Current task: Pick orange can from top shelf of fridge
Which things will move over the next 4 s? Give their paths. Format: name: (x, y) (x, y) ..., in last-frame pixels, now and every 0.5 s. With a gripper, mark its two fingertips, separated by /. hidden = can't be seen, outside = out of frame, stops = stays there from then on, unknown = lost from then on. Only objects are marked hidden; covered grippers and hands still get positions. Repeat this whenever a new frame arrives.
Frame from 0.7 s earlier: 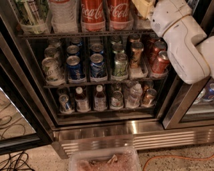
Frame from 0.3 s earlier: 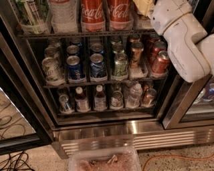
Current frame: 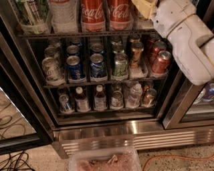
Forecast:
orange can: (143, 5) (154, 9) (153, 6) (147, 12) (143, 16) (137, 24) (125, 42) (117, 62) (109, 81)
orange can: hidden (141, 6) (147, 12) (147, 12) hidden hidden (147, 12) stops
robot gripper with yellow fingers: outside (146, 3)/(164, 0) (140, 1)/(159, 0) (134, 13)/(151, 0) (130, 20)/(145, 0) (124, 31)/(140, 5) (112, 52)/(130, 21) (104, 71)/(123, 42) (96, 90)/(115, 62)

